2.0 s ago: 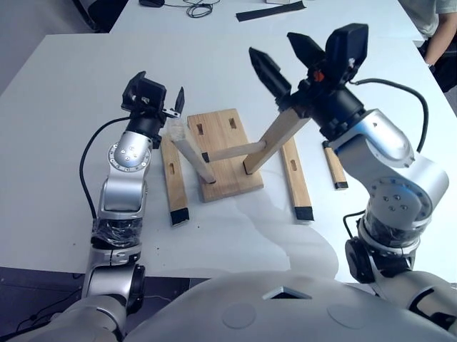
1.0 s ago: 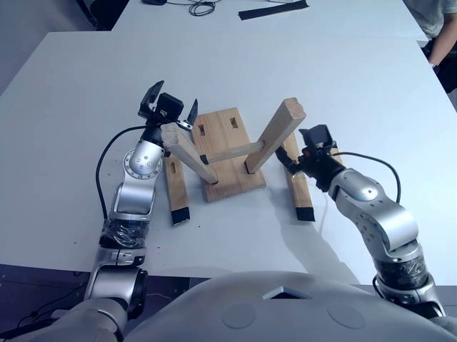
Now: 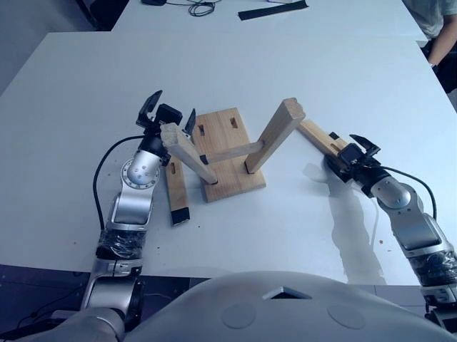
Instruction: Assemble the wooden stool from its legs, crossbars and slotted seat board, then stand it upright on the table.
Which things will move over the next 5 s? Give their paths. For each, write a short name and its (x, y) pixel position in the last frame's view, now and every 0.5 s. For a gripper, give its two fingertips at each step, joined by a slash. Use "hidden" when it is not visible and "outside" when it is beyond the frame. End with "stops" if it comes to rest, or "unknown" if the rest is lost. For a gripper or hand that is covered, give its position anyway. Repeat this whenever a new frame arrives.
wooden seat board with two legs and crossbar: (233, 150) (233, 150) (233, 150) (247, 141) (259, 133) (259, 133) (259, 133) (265, 135) (283, 134) (282, 135) (274, 136)
left gripper: (162, 90)/(194, 108) (183, 90)/(207, 112) (204, 90)/(219, 115) (211, 97)/(224, 123) (215, 101)/(227, 129) (210, 97)/(219, 125) (205, 93)/(211, 121) (205, 99)/(208, 127) (224, 145)/(220, 173) (228, 68)/(239, 109) (225, 89)/(234, 126)
right gripper: (325, 156)/(349, 135) (280, 182)/(297, 155) (236, 208)/(244, 175) (254, 192)/(264, 163) (268, 181)/(280, 156) (264, 191)/(277, 165) (261, 201)/(273, 174) (259, 204)/(273, 177) (278, 187)/(293, 165) (289, 195)/(304, 170) (286, 188)/(301, 164)

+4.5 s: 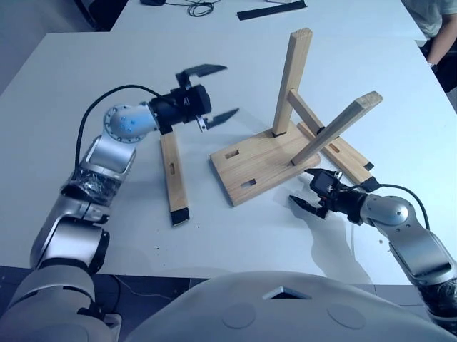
wooden seat board with two legs and crossbar: (282, 135) (274, 136) (265, 136) (259, 137) stops
short wooden crossbar with black ends: (351, 150) (351, 150) (351, 150) (351, 150) (351, 150) (351, 150) (351, 151) (351, 151) (361, 134) (376, 106) (391, 78)
left gripper: (228, 68)/(239, 109) (225, 89)/(234, 126) (222, 109)/(229, 142) (219, 127)/(225, 156) (219, 131)/(226, 160) (218, 135)/(227, 164) (218, 136)/(228, 166) (218, 137)/(228, 166) (202, 122)/(216, 150) (175, 97)/(196, 124) (147, 73)/(177, 99)
right gripper: (289, 195)/(304, 170) (286, 188)/(301, 164) (282, 181)/(297, 158) (285, 174)/(301, 151) (315, 164)/(335, 145) (345, 155)/(369, 139) (353, 154)/(378, 137) (348, 159)/(371, 141) (356, 146)/(378, 131) (373, 124)/(390, 113) (390, 102)/(403, 95)

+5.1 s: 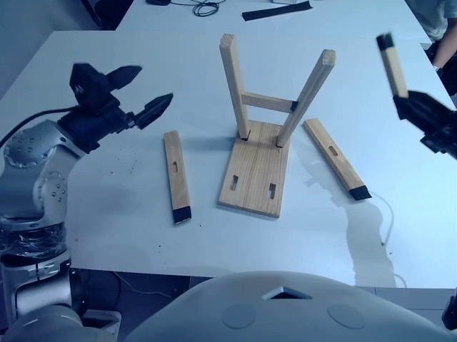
short wooden crossbar with black ends: (394, 73) (328, 90) (283, 104) (269, 111) (268, 119) (267, 122) (247, 122) (211, 122) (191, 138) (171, 153) (161, 152)
left gripper: (142, 68)/(173, 93) (216, 96)/(235, 125) (264, 110)/(277, 140) (274, 103)/(288, 130) (282, 97)/(289, 115) (279, 96)/(283, 110) (258, 98)/(262, 113) (220, 104)/(225, 118) (200, 122)/(204, 136) (179, 140)/(183, 154) (170, 140)/(174, 154)
right gripper: (393, 98)/(406, 91) (338, 119)/(346, 106) (300, 134)/(305, 117) (288, 139)/(292, 122) (286, 146)/(290, 129) (287, 149)/(290, 132) (292, 154)/(296, 137) (301, 159)/(305, 143) (302, 161)/(308, 146) (303, 162)/(312, 150) (301, 165)/(311, 153)

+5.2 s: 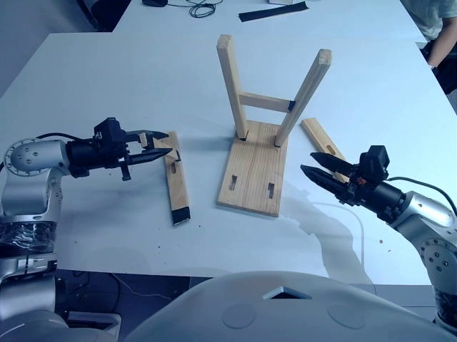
slotted wooden leg with black tip: (175, 178) (175, 178) (175, 178) (181, 180) (178, 179) (182, 182) (191, 185) (201, 187) (203, 190) (204, 197) (204, 197)
short wooden crossbar with black ends: (160, 148) (156, 151) (154, 157) (161, 159) (162, 158) (167, 163) (176, 166) (186, 168) (190, 171) (195, 177) (192, 177)
left gripper: (169, 135)/(173, 150) (166, 140)/(169, 153) (163, 145)/(166, 159) (171, 148)/(174, 160) (172, 147)/(175, 160) (177, 151)/(180, 164) (186, 154)/(189, 167) (197, 156)/(200, 168) (201, 162)/(206, 176) (206, 173)/(212, 194) (201, 142)/(209, 166)
right gripper: (300, 166)/(310, 154) (300, 168)/(310, 157) (300, 167)/(311, 156) (299, 168)/(310, 157) (298, 170)/(308, 159) (299, 172)/(309, 160) (300, 174)/(310, 161) (299, 176)/(308, 162) (297, 180)/(305, 165) stops

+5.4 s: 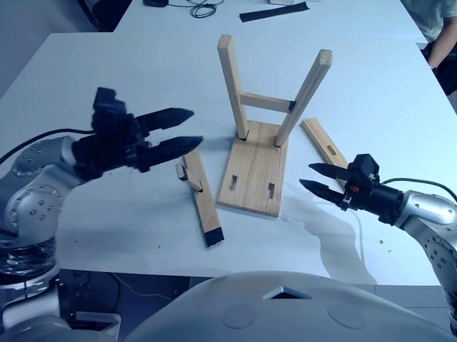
left gripper: (194, 113)/(204, 138) (199, 100)/(209, 124) (204, 87)/(215, 110) (210, 126)/(221, 145) (214, 134)/(223, 150) (217, 112)/(225, 128) (220, 108)/(228, 126) (222, 118)/(230, 136) (239, 133)/(248, 153) (251, 169)/(258, 192) (226, 207)/(228, 227)
right gripper: (299, 180)/(308, 165) (298, 178)/(307, 164) (297, 177)/(306, 162) (296, 180)/(305, 164) (295, 181)/(304, 165) (293, 180)/(302, 165) (292, 180)/(301, 164) (293, 181)/(302, 164) (294, 178)/(303, 161) (296, 172)/(304, 156) (297, 174)/(305, 157)

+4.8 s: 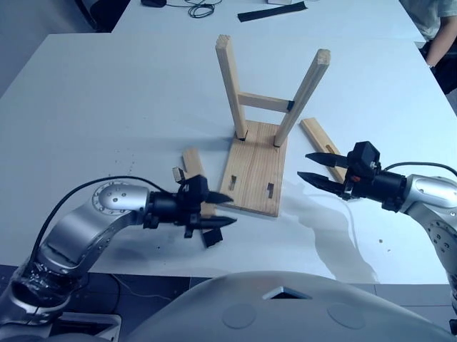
wooden seat board with two legs and crossbar: (260, 136) (260, 136) (260, 136) (260, 136) (260, 136) (260, 136) (273, 141) stops
slotted wooden leg with black tip: (204, 197) (199, 194) (188, 181) (185, 177) (186, 177) (193, 180) (200, 175) (186, 145) (179, 37) (273, 63) (310, 81)
short wooden crossbar with black ends: (189, 179) (191, 176) (181, 160) (179, 157) (176, 155) (184, 159) (191, 157) (170, 124) (111, 2) (172, 41) (206, 99)
left gripper: (233, 200)/(237, 220) (214, 218)/(214, 237) (183, 204)/(179, 224) (175, 178)/(177, 195) (175, 172)/(189, 187) (183, 186)/(196, 201) (184, 180)/(196, 191) (169, 153)/(184, 161) (161, 58)/(183, 70) (225, 103)/(240, 128) (255, 134)/(264, 162)
right gripper: (297, 172)/(305, 156) (296, 175)/(305, 159) (299, 174)/(308, 158) (299, 172)/(309, 156) (300, 175)/(310, 160) (299, 177)/(310, 161) (297, 179)/(307, 163) (298, 176)/(308, 160) (305, 154)/(314, 136) (306, 134)/(305, 97) (295, 127)/(314, 93)

